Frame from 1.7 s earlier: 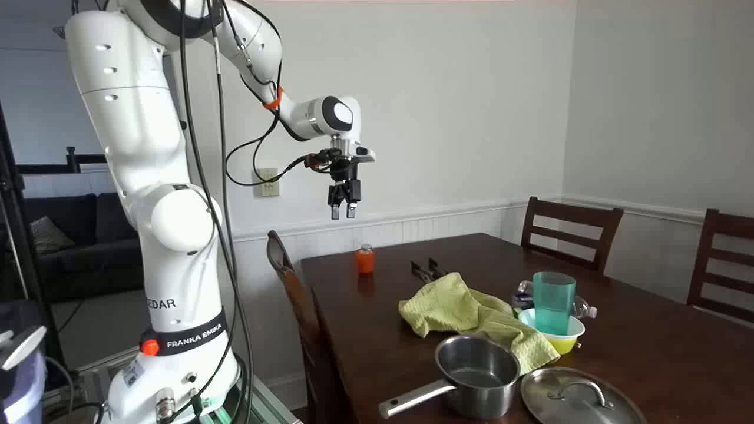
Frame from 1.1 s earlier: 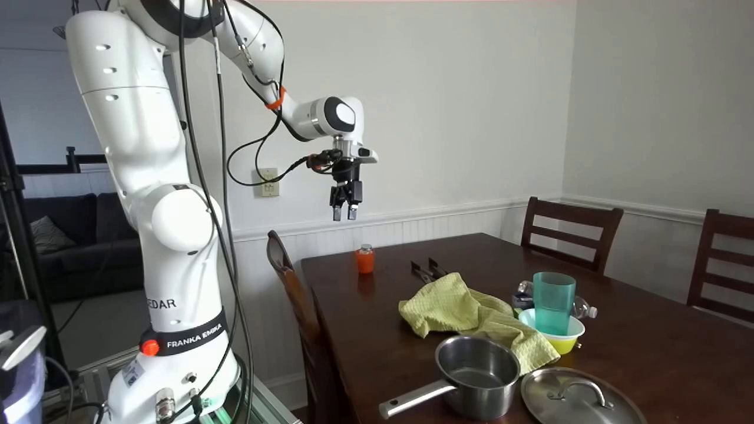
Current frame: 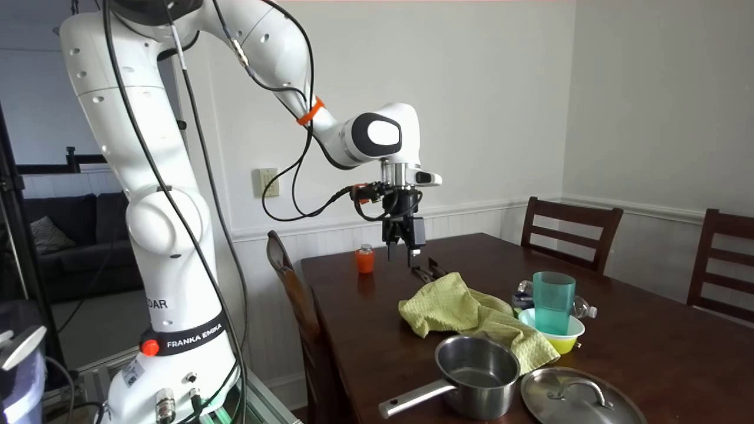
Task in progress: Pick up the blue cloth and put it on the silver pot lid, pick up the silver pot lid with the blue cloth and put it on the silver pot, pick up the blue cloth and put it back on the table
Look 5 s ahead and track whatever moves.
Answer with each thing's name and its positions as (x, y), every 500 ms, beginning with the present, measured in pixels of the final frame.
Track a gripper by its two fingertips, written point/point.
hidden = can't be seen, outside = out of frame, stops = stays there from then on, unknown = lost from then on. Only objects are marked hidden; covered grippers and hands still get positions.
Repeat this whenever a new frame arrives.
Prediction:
gripper: (414, 266)/(395, 261) (414, 267)/(395, 262) (438, 283)/(417, 274) (492, 328)/(461, 309) (520, 364)/(482, 335) (517, 385)/(481, 352) outside/(492, 413) outside outside outside outside

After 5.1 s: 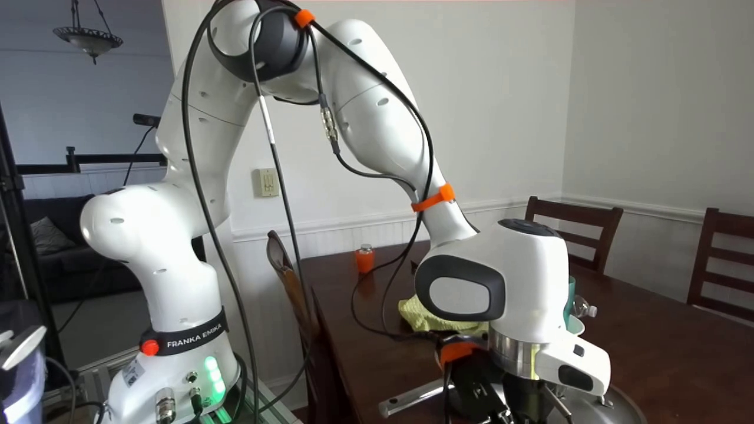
blue cloth: hidden hidden hidden hidden hidden (608, 406) (602, 396) (594, 381) (595, 381) (595, 380) (605, 384)
gripper: outside outside outside outside outside (597, 409)/(597, 408) (599, 357)/(599, 357) (587, 345)/(586, 344) (582, 350)/(582, 350) (584, 351)/(578, 341) (596, 358)/(575, 330)

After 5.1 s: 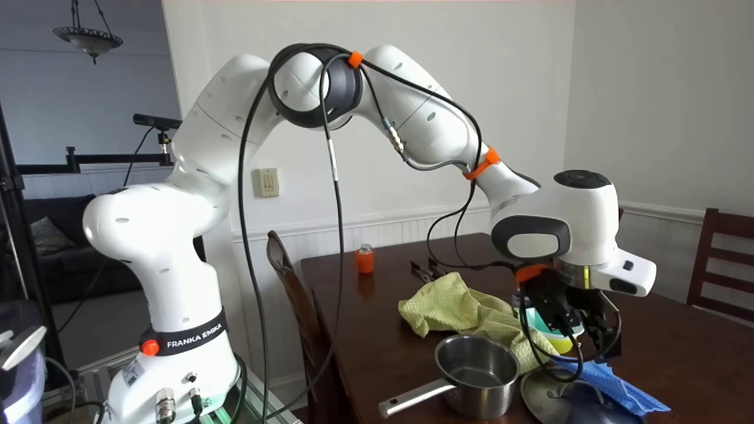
blue cloth: (608, 385) (613, 389) (613, 395) (617, 398) (623, 400) (628, 400) (630, 402) (631, 402) (631, 397) (632, 393) (620, 356)
silver pot lid: (582, 403) (582, 403) (582, 403) (582, 403) (582, 403) (582, 403) (582, 403) (583, 401) (586, 397) (589, 394) (582, 361)
gripper: (600, 362)/(575, 329) (593, 380)/(564, 344) (598, 393)/(564, 358) (590, 388)/(556, 355) (588, 376)/(555, 345) (621, 373)/(583, 338) (620, 404)/(585, 362) (600, 410)/(575, 376) (587, 400)/(579, 388) (588, 392)/(583, 385) (582, 345)/(576, 339)

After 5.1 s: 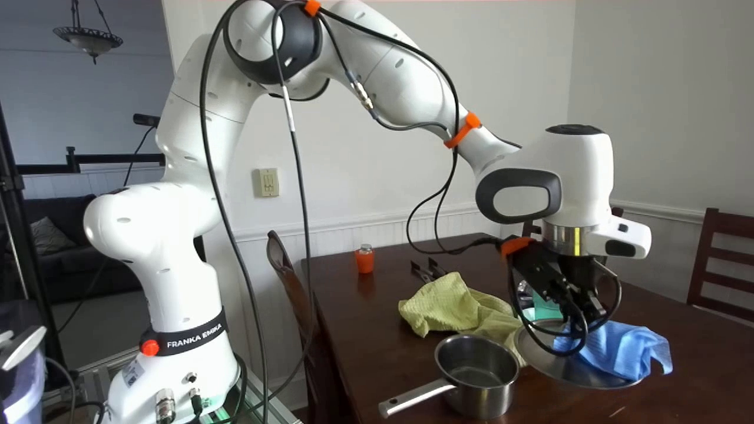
blue cloth: (617, 349) (559, 321) (514, 330) (504, 342) (503, 352) (507, 354) (512, 356) (517, 358) (520, 357) stops
silver pot lid: (581, 355) (526, 329) (485, 338) (477, 349) (478, 358) stops
gripper: (578, 339)/(572, 333) (527, 312)/(521, 307) (486, 322)/(481, 317) (480, 335)/(475, 329) (480, 343)/(475, 337) (481, 346)/(476, 340) (485, 351)/(472, 337) (494, 356)/(466, 327) (503, 353)/(472, 323) (517, 332)/(481, 309) (516, 320)/(475, 309)

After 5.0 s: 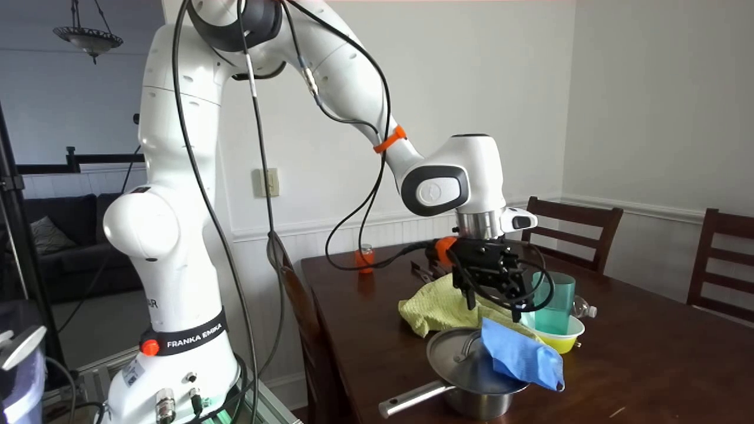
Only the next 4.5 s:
blue cloth: (523, 356) (524, 357) (525, 358) (533, 365) (546, 374) (576, 390) (566, 408) (518, 422) stops
gripper: (516, 320)/(475, 309) (520, 321)/(477, 318) (517, 330)/(485, 329) (514, 334)/(506, 334) (533, 335)/(532, 335) (575, 352)/(574, 352) (606, 386)/(586, 383) (599, 355)/(551, 344) (557, 302)/(507, 285) (513, 281)/(471, 261)

